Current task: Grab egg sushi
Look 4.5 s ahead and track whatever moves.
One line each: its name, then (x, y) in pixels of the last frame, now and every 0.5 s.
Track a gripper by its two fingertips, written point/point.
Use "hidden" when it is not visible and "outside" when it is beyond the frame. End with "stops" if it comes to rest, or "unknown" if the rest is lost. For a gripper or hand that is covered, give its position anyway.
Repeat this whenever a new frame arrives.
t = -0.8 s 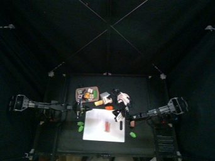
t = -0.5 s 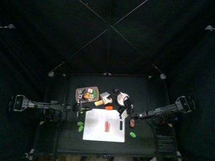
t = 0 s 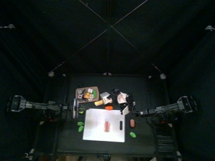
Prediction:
robot's left gripper: (89, 107)/(89, 109) (90, 94)/(90, 97) (90, 101)/(91, 104) (95, 100)/(96, 107) (99, 101)/(99, 108) (99, 101)/(100, 108) (99, 101)/(99, 107) stops

